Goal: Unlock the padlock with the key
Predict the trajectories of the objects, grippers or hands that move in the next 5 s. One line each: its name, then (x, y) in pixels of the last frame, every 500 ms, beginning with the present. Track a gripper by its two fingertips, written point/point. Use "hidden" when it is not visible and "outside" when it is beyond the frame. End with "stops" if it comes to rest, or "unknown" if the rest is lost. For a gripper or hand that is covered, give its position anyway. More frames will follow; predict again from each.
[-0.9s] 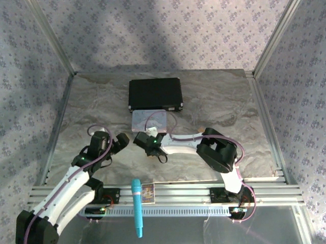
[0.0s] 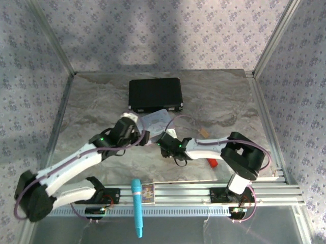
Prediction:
brass padlock: hidden hidden hidden hidden (164, 132) (165, 131) (168, 135) (177, 142) (187, 147) (191, 148) (192, 147)
robot's left gripper: (127, 130)/(145, 133) (140, 127)/(152, 135) (144, 124)/(154, 133) (145, 125)/(155, 133) (146, 125)/(155, 132) (147, 125)/(156, 133) (139, 123)/(154, 133) (138, 131)/(154, 140) (129, 132)/(146, 138) (115, 131)/(134, 134) (97, 125)/(117, 121)
robot's right gripper: (165, 149)/(170, 148) (165, 148)/(170, 148) (164, 145)/(168, 146) (163, 142)/(167, 144) (163, 140)/(166, 142) (168, 132)/(172, 134) (172, 136)/(176, 138) (175, 138)/(180, 139) (187, 146)/(195, 146) (188, 149)/(201, 148) (190, 123)/(208, 123)

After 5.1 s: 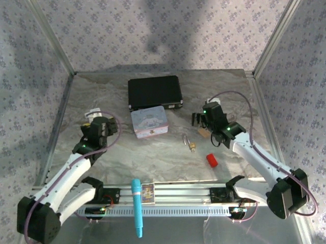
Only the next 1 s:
robot's left gripper: (90, 125)/(110, 119) (79, 128)/(97, 121) (87, 121)/(104, 117)
robot's right gripper: (197, 116)/(216, 117) (228, 124)/(245, 129) (221, 116)/(239, 118)

